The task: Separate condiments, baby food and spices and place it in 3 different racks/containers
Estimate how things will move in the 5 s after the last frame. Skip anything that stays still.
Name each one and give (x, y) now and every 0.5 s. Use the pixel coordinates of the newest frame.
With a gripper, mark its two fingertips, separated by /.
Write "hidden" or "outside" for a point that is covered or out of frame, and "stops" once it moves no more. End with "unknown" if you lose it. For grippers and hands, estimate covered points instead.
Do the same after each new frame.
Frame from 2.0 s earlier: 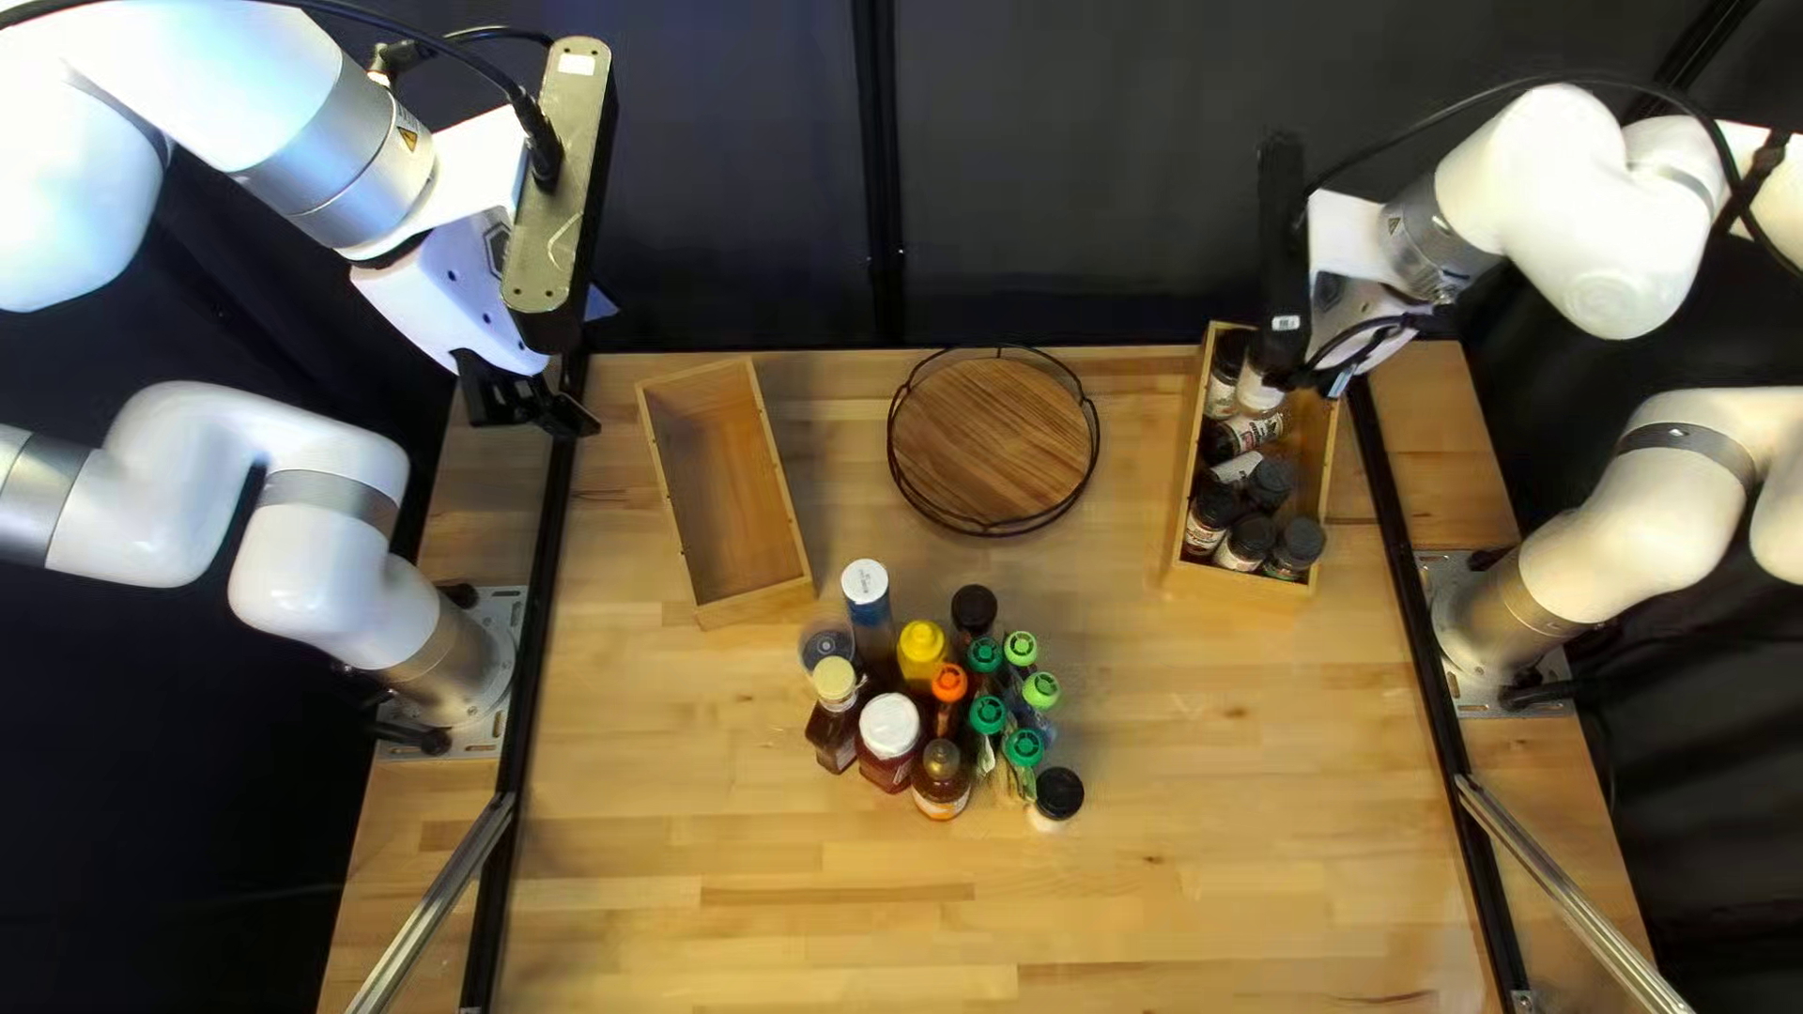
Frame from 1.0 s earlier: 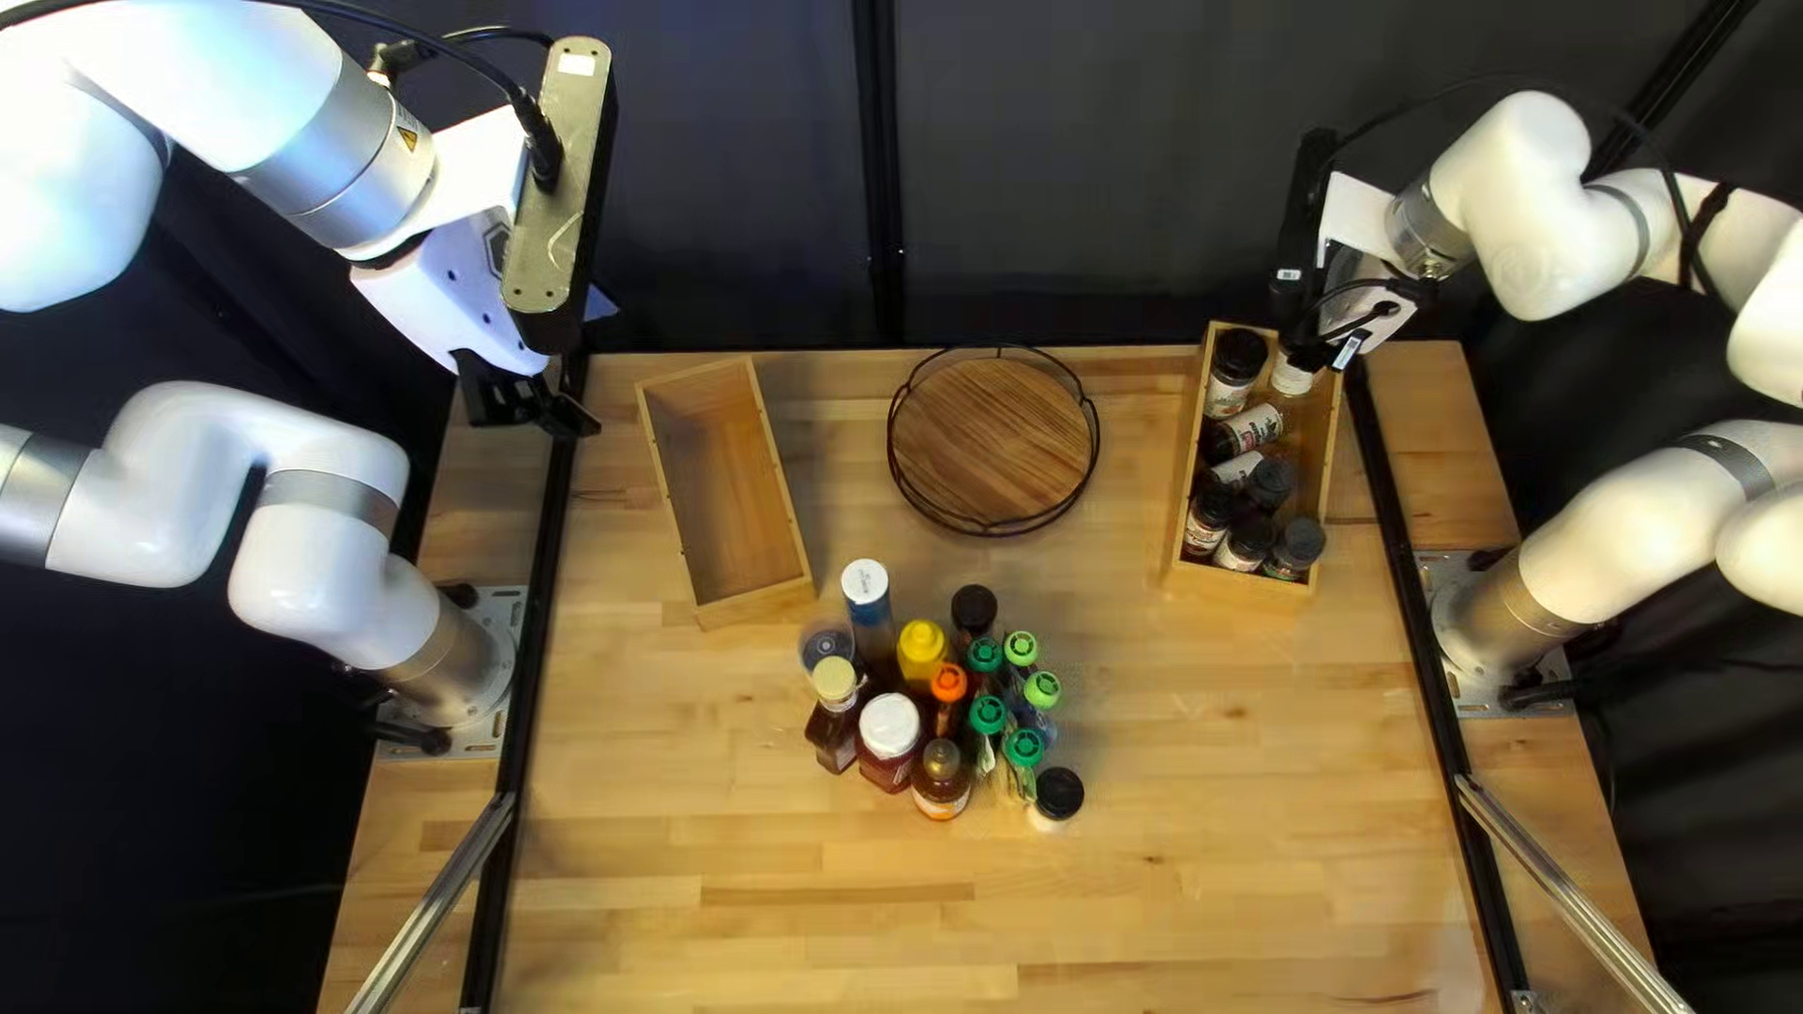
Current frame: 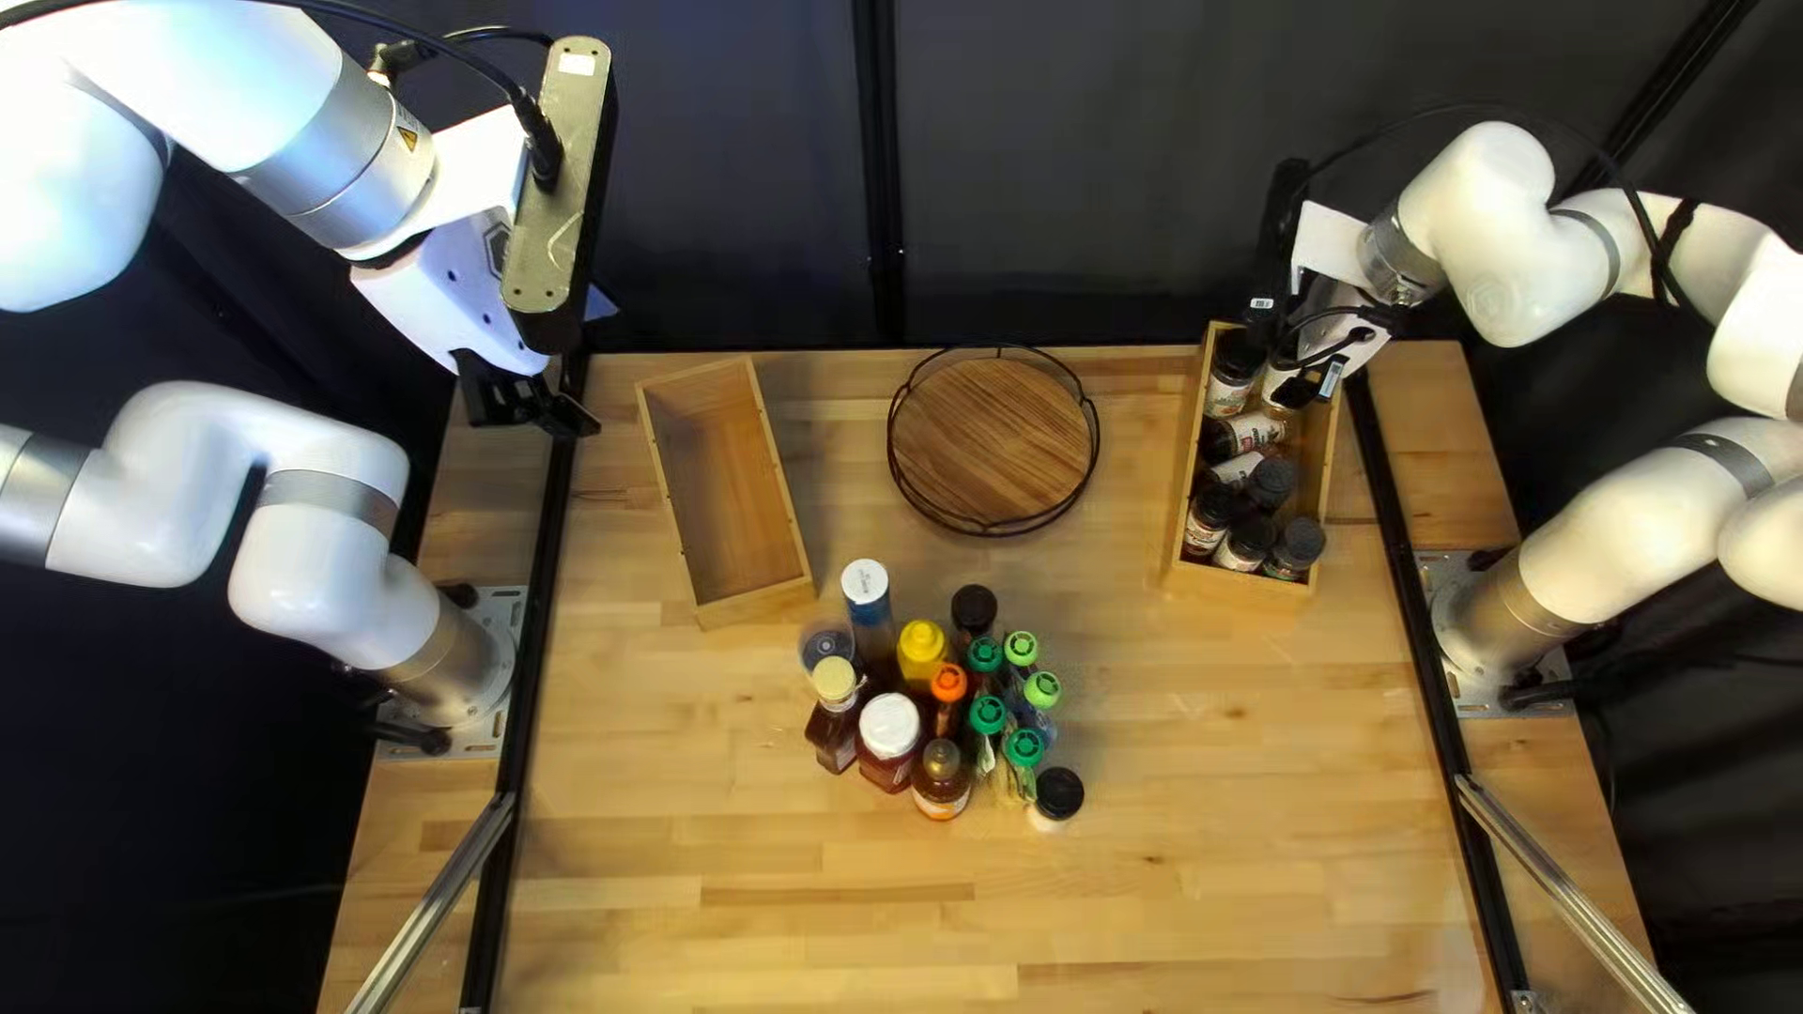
pale spice jar with black cap: (1054, 800) (1054, 800) (1054, 800) (1054, 800) (1055, 800) (1056, 800) hidden (1172, 619) (1214, 476) (1238, 419) (1230, 415)
robot's right gripper: (1286, 397)/(1299, 323) (1251, 476)/(1248, 391) (1188, 659)/(1163, 562) (1139, 812)/(1137, 707) (1082, 844)/(1089, 743) (1055, 794)/(1055, 794) (1096, 760)/(1096, 760) (1172, 589)/(1172, 589) (1212, 431)/(1212, 431) (1244, 385)/(1244, 385) (1230, 383)/(1230, 383)

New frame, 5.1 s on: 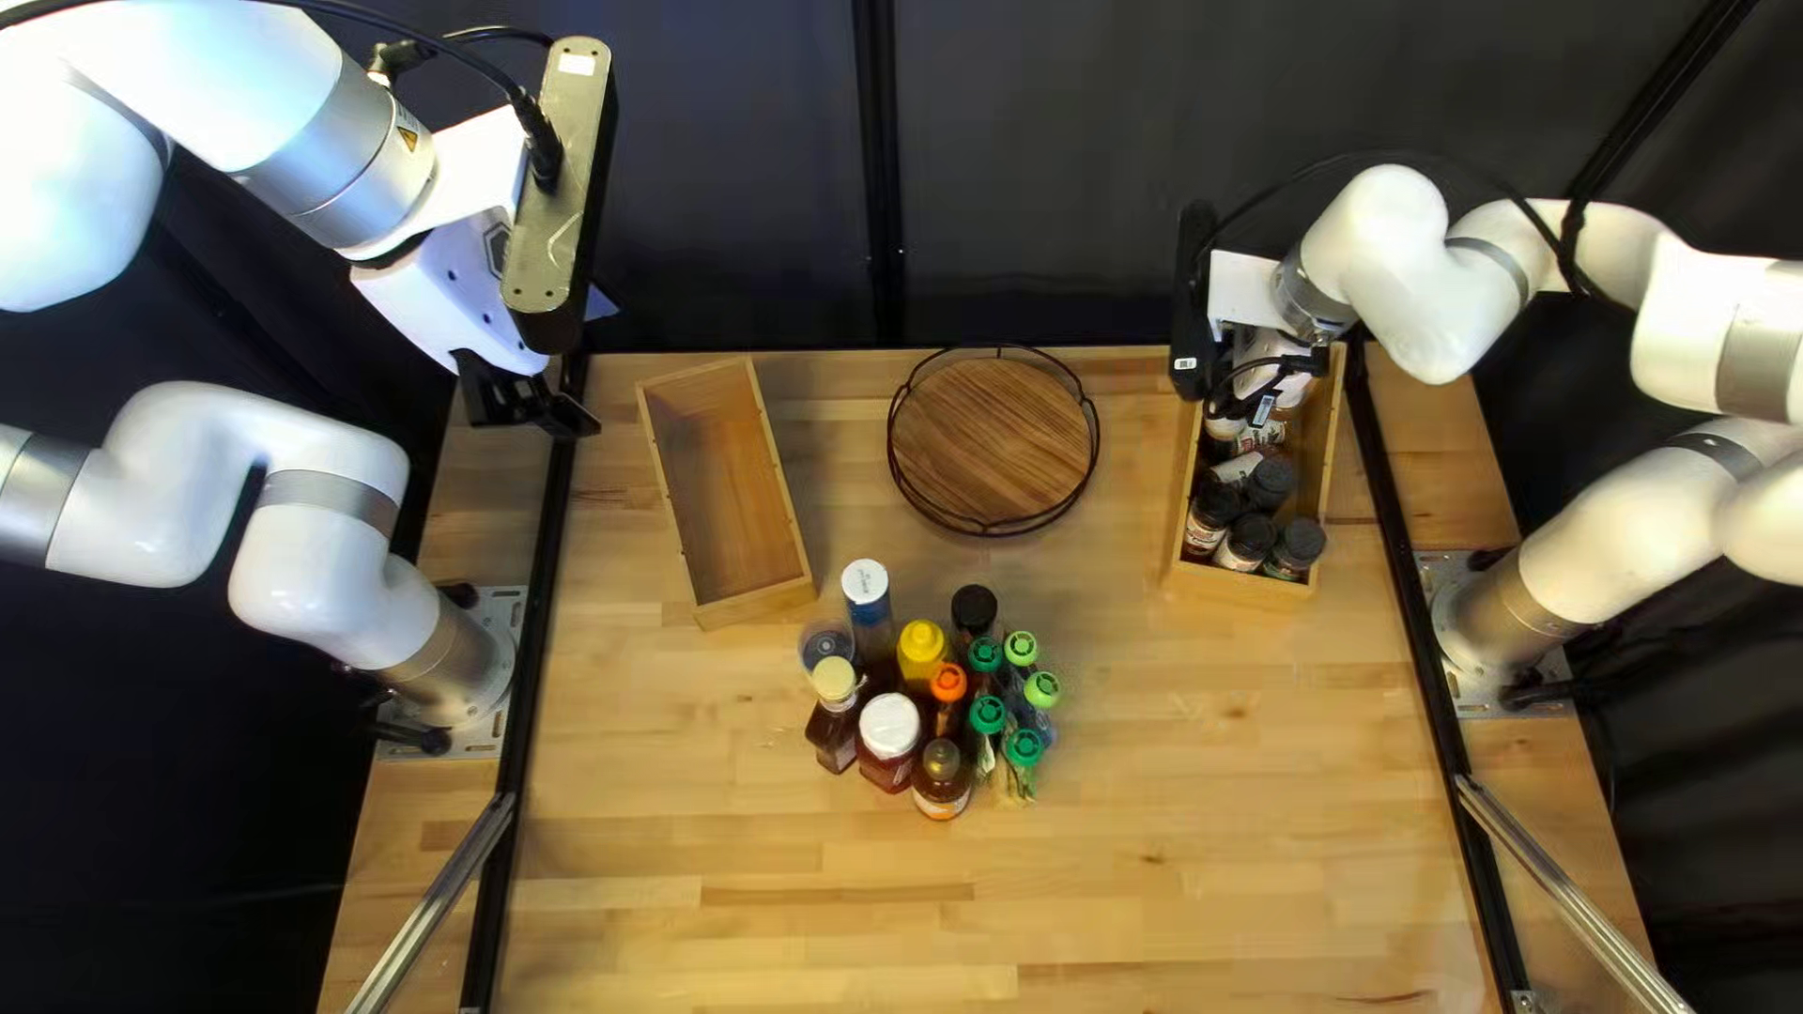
pale spice jar with black cap: (1228, 414) (1226, 436) (1222, 445) (1218, 454) stops
robot's left gripper: (595, 310)/(577, 424) (595, 310)/(577, 424) (595, 310)/(577, 424) (595, 310)/(577, 424) (595, 310)/(577, 424) (595, 310)/(577, 424) (595, 310)/(577, 424) (653, 353)/(633, 461) (804, 484)/(781, 587) (854, 519)/(868, 622) (836, 530)/(873, 621)
robot's right gripper: (1228, 386)/(1228, 386) (1238, 427)/(1243, 348) (1251, 446)/(1250, 364) (1270, 484)/(1256, 387) (1386, 402)/(1374, 294) stops

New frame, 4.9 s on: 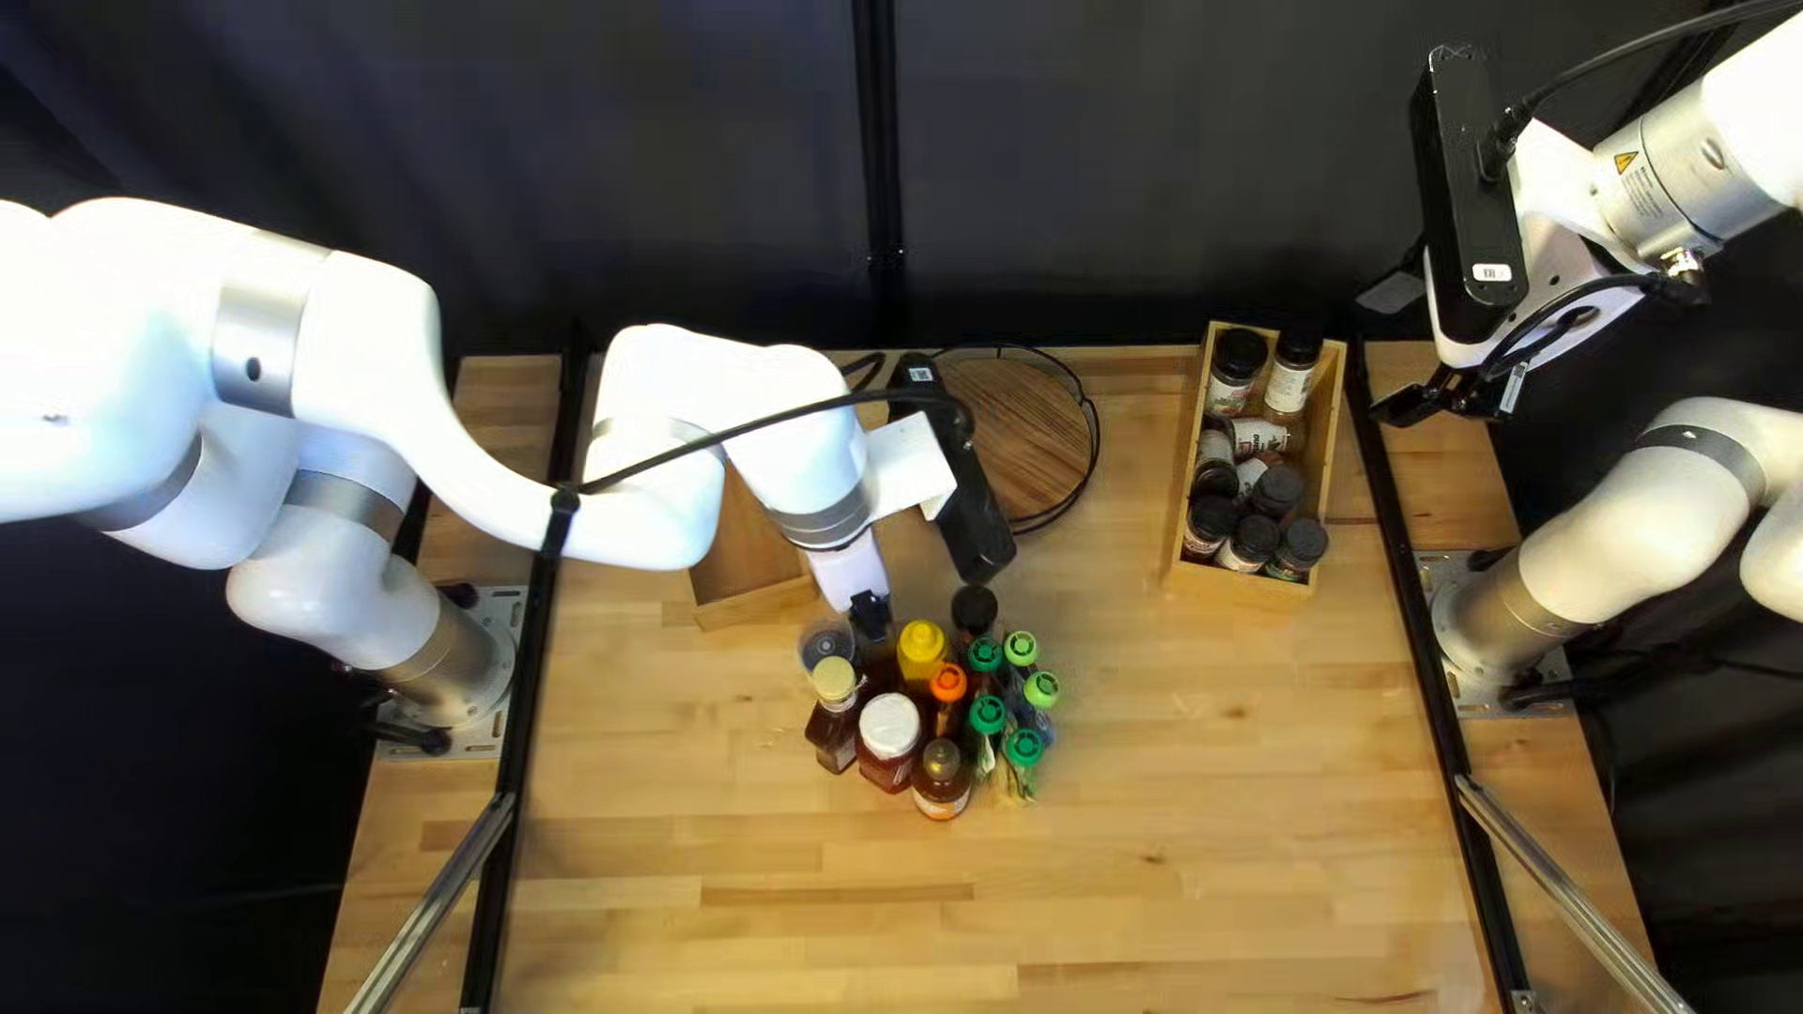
tall bottle with blue and white cap: (870, 622) (876, 625) (879, 620) (897, 532) (915, 445) (934, 373) (958, 373) (989, 394) stops
robot's left gripper: (836, 524)/(871, 616) (862, 574)/(871, 595) (870, 580)/(870, 580) (870, 490)/(870, 490) (880, 360)/(880, 360) (936, 313)/(936, 313) (962, 312)/(962, 312) (989, 337)/(989, 337) (986, 300)/(995, 378) (965, 328)/(968, 411) (910, 514)/(880, 603)

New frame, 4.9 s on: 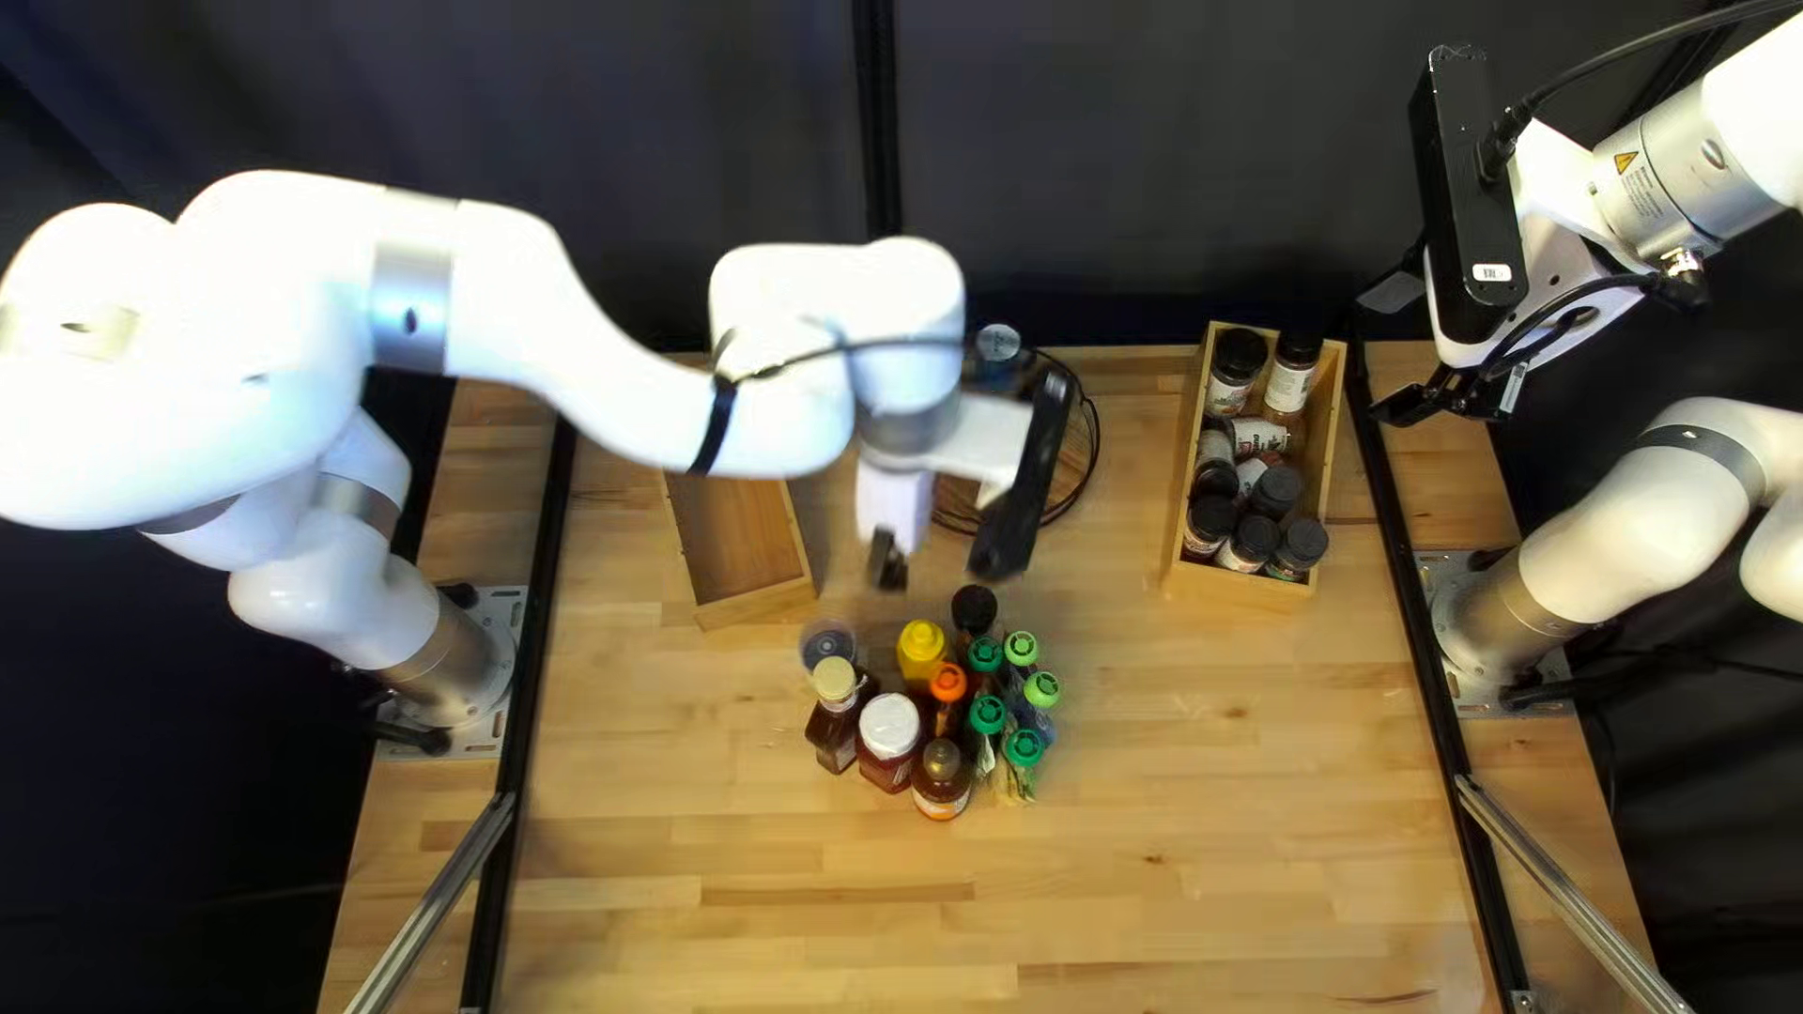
yellow mustard bottle: (921, 662) (921, 662) (921, 662) (921, 662) (916, 603) (910, 542) (905, 481) (913, 444) (923, 408) stops
robot's left gripper: (918, 489)/(890, 575) (901, 550)/(874, 645) (910, 552)/(887, 646) (919, 569)/(897, 662) (910, 627)/(909, 630) (908, 609)/(908, 609) (888, 449)/(888, 449) (893, 358)/(893, 358) (908, 364)/(908, 364) (911, 331)/(908, 410) (902, 351)/(892, 434)

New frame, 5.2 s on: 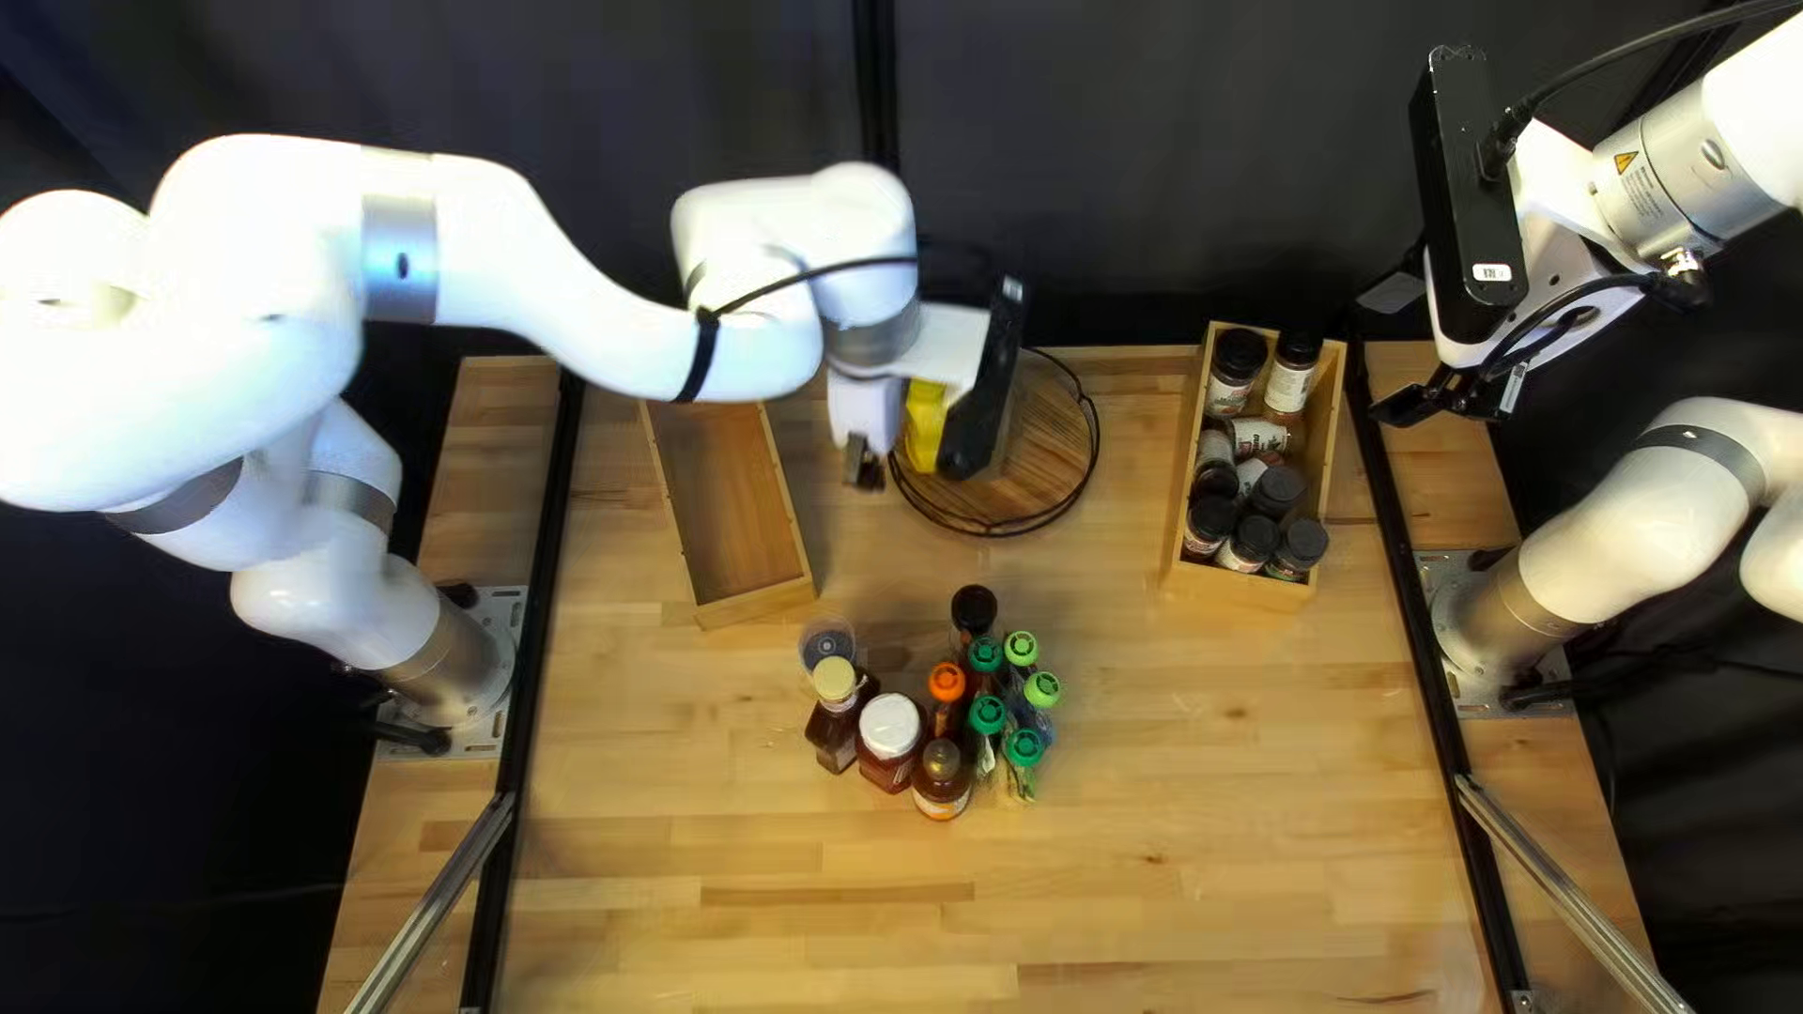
clear shaker with gray cap: (831, 665) (831, 665) (831, 665) (831, 665) (831, 665) (821, 651) (807, 540) (832, 429) (874, 340) (911, 283) (933, 309)
robot's left gripper: (890, 397)/(865, 480) (843, 534)/(789, 617) (824, 577)/(764, 659) (845, 593)/(785, 669) (850, 604)/(790, 679) (823, 638)/(823, 638) (806, 527)/(806, 527) (825, 369)/(825, 369) (852, 252)/(852, 252) (903, 239)/(903, 239) (943, 269)/(943, 269)

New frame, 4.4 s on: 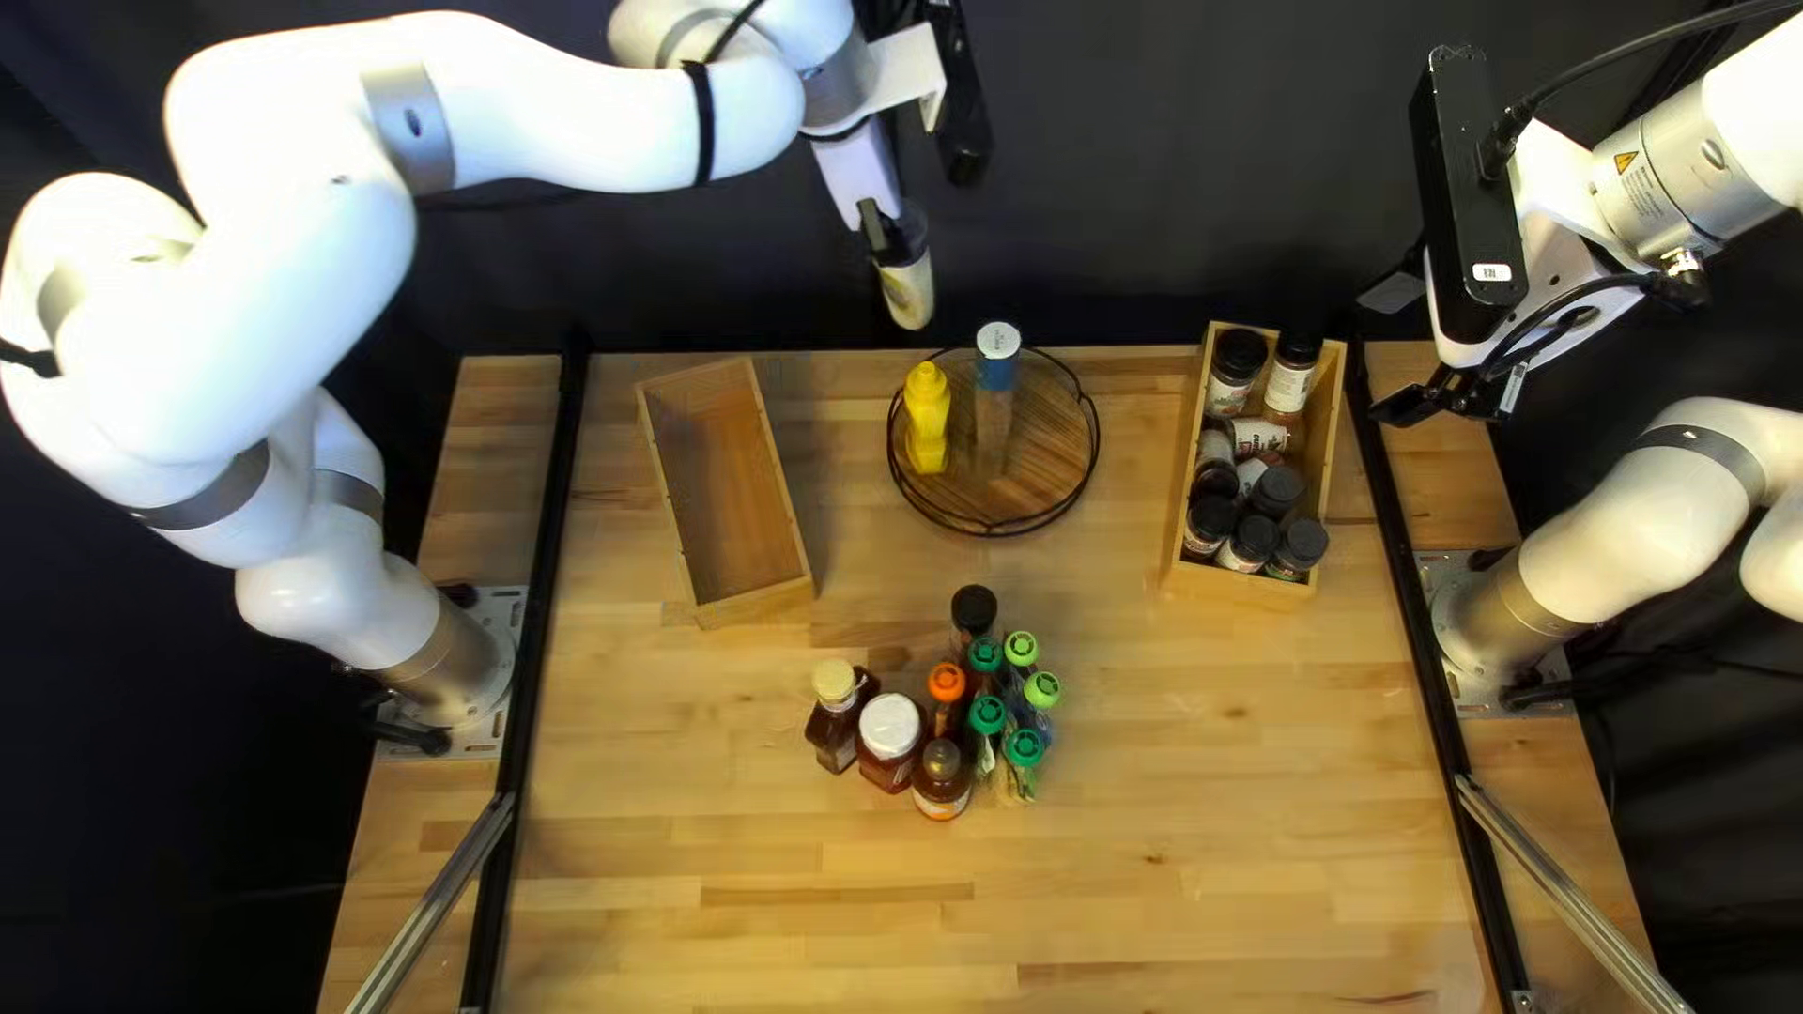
clear shaker with gray cap: (904, 276) (927, 302) (949, 328) (958, 349) (958, 365) stops
robot's left gripper: (887, 229)/(887, 229) (936, 263)/(936, 263) (949, 286)/(949, 286) (948, 307)/(949, 309) (945, 318)/(949, 327) (932, 298)/(964, 363) (925, 274)/(956, 345) (865, 294)/(874, 377) (818, 522)/(771, 616) (840, 632)/(784, 726) (837, 683)/(832, 691)

